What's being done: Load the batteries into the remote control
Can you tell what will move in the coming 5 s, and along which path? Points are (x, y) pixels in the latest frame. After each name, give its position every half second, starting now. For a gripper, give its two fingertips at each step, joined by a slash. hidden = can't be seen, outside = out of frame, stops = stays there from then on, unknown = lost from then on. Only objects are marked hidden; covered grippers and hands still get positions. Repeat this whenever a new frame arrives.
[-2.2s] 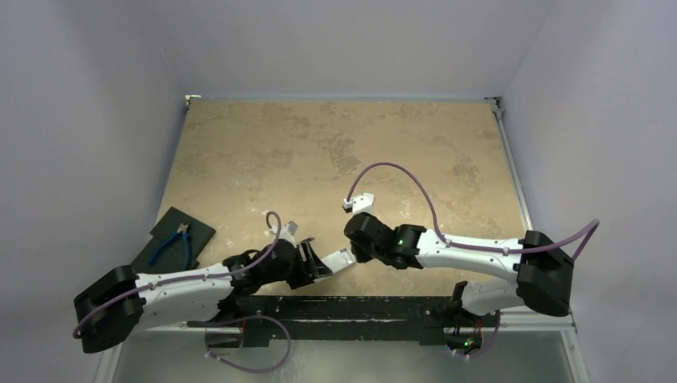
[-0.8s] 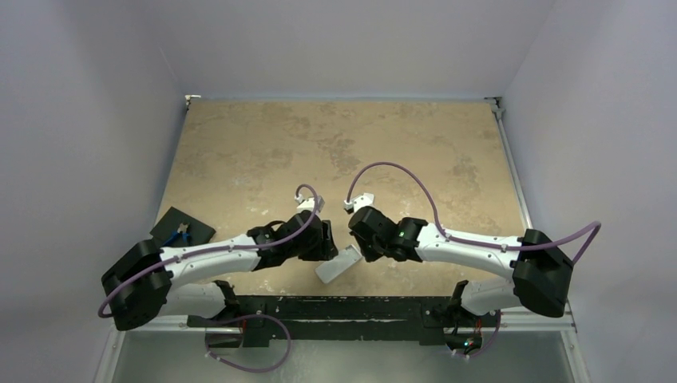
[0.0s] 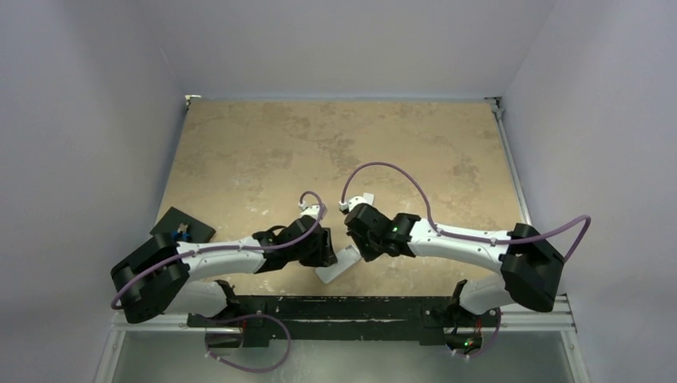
robot's left gripper: (327, 259)/(336, 260) (331, 263)/(339, 264) (335, 269)/(341, 269) (329, 268)/(335, 268) (316, 263)/(323, 262) stops
robot's right gripper: (362, 253)/(364, 251) (360, 250)/(362, 248) (358, 247)/(359, 246) (353, 244)/(355, 242) (355, 244)/(356, 242) (355, 247)/(356, 245) (354, 248)/(355, 246) (352, 249)/(353, 246) stops

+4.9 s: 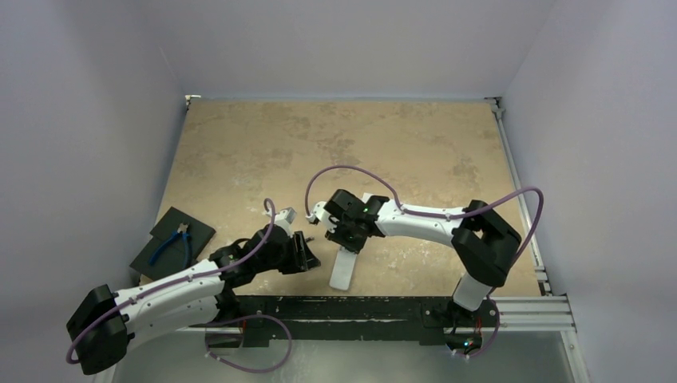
robot's left gripper: (311, 264)/(319, 263) (313, 264)/(322, 263) (321, 253)/(331, 252) (332, 242)/(340, 241) (335, 243)/(343, 243) (339, 244)/(346, 244) stops
robot's right gripper: (349, 249)/(352, 244) (344, 238)/(349, 233) (355, 240)/(360, 236) (358, 243)/(366, 240) (358, 244)/(366, 243) (356, 244)/(363, 244) (356, 244)/(361, 244) (356, 246)/(361, 247) (356, 248)/(359, 248) stops

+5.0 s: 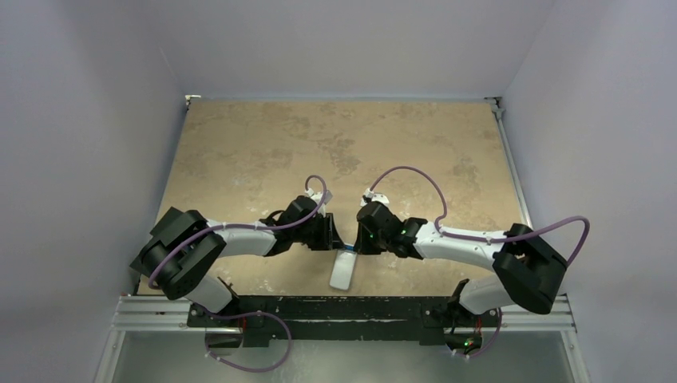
blue battery: (349, 249) (348, 247) (347, 245) (346, 245) (347, 245) (347, 245) (348, 245) hidden hidden hidden (359, 273)
robot's left gripper: (341, 247)/(345, 247) (341, 247)/(344, 247) (340, 247)/(343, 247) (340, 246)/(343, 246) (338, 247)/(341, 247) (336, 247)/(339, 247) (330, 246)/(336, 246) (318, 249)/(329, 249) (308, 247)/(320, 246) (303, 248)/(316, 247) (302, 248)/(314, 248)
robot's right gripper: (354, 249)/(356, 249) (354, 248)/(355, 248) (354, 244)/(355, 244) (351, 243)/(354, 242) (352, 244)/(356, 243) (353, 240)/(359, 239) (364, 259)/(365, 259) (356, 278)/(357, 278) (344, 281)/(344, 281) (332, 275)/(333, 275) (326, 264)/(327, 263)

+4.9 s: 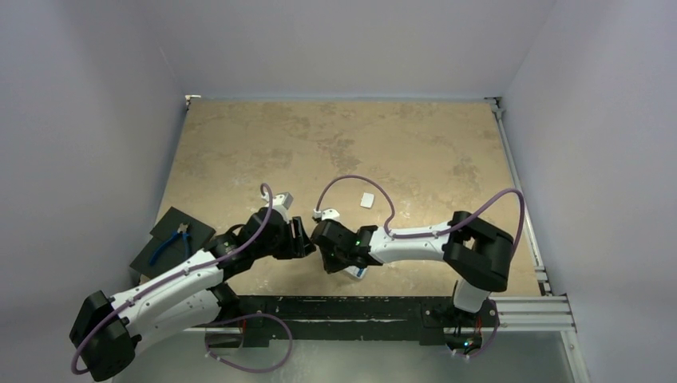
blue battery: (361, 273) (346, 273) (336, 272) stops
robot's left gripper: (302, 248)/(315, 247) (303, 250)/(315, 249) (308, 252)/(320, 251) (312, 260)/(324, 258) (319, 264)/(330, 263) (324, 263)/(333, 262) (331, 262)/(336, 261) (333, 261)/(336, 261) (333, 261)/(336, 261) (332, 258)/(338, 257) (337, 251)/(343, 251)
robot's right gripper: (326, 266)/(327, 266) (334, 247)/(334, 247) (347, 241)/(348, 241) (349, 239)/(350, 238) (351, 237)/(354, 236) (355, 239)/(358, 238) (358, 239)/(361, 239) (359, 239)/(362, 239) (359, 240)/(365, 239) (359, 243)/(368, 242) (365, 256)/(370, 255)

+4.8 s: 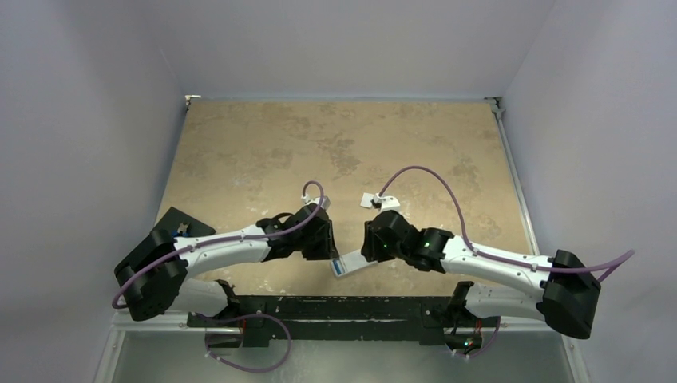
robot's left gripper: (332, 257)/(338, 256) (343, 244)/(344, 244) (344, 244)/(344, 244) (337, 254)/(337, 254) (330, 260)/(330, 260) (321, 253)/(326, 253) (300, 247)/(311, 246) (287, 245)/(299, 243) (280, 246)/(293, 243) stops
robot's right gripper: (362, 251)/(371, 249) (370, 261)/(370, 261) (372, 266)/(372, 266) (365, 263)/(365, 263) (359, 258)/(359, 258) (351, 242)/(356, 241) (327, 234)/(339, 227) (310, 236)/(322, 222) (302, 238)/(312, 223) (303, 245)/(314, 229) (304, 247)/(313, 231)

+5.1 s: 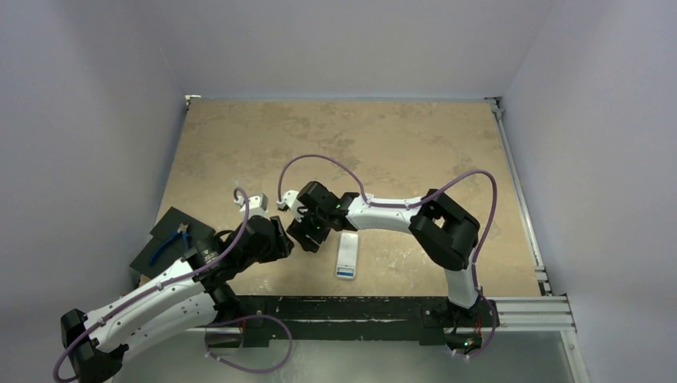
robot's left gripper: (279, 246)/(292, 244) (279, 246)/(292, 244) (279, 246)/(292, 244) (278, 248)/(291, 245) (279, 248)/(292, 245) (280, 249)/(293, 246) (297, 244)/(309, 242) (315, 242)/(326, 241) (321, 246)/(331, 247) (290, 249)/(302, 248) (287, 250)/(299, 248)
robot's right gripper: (304, 248)/(313, 232) (303, 252)/(310, 238) (304, 254)/(308, 244) (300, 253)/(303, 246) (299, 251)/(300, 248) (302, 252)/(303, 250) (319, 250)/(320, 248) (339, 248)/(340, 246) (348, 253)/(349, 251) (353, 266)/(354, 263) (357, 271)/(357, 269)

